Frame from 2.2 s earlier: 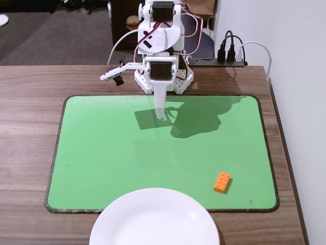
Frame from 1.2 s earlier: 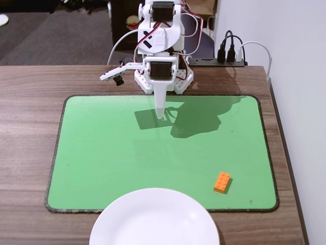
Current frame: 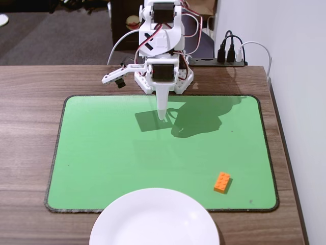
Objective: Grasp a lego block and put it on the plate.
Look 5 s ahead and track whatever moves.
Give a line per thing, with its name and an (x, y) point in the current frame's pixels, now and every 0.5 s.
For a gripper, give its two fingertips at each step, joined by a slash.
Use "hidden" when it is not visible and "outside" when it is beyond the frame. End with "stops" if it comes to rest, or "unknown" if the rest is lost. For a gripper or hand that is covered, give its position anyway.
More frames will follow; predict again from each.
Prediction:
gripper: (161, 117)/(161, 118) (162, 123)/(162, 123) (167, 128)/(167, 128) (180, 140)/(180, 140) (201, 146)/(201, 146) (205, 157)/(206, 157) (218, 161)/(219, 161) (215, 162)/(215, 162) (219, 162)/(234, 167) (216, 164)/(243, 174) (212, 172)/(238, 182)

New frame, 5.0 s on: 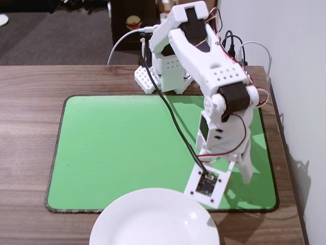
orange lego block: hidden hidden (222, 182) (220, 180) (219, 174) hidden (178, 176) hidden hidden (167, 219) (167, 219)
gripper: (212, 172)/(238, 182) (214, 176)/(239, 185) (214, 179)/(233, 185) (215, 178)/(221, 181) (214, 173)/(221, 175) (206, 158)/(213, 159) (184, 170)/(192, 171) (167, 190)/(175, 192) (163, 203)/(170, 205) (164, 205)/(177, 207) (163, 198)/(184, 203)

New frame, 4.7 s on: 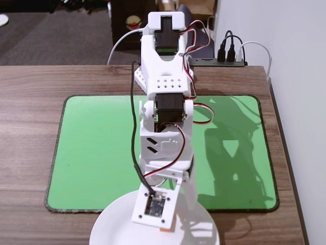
gripper: (164, 205)/(184, 209) (165, 190)/(186, 194) (169, 165)/(170, 165) (168, 145)/(168, 145) (163, 137)/(163, 138) (161, 128)/(161, 128) (158, 119)/(158, 119) stops

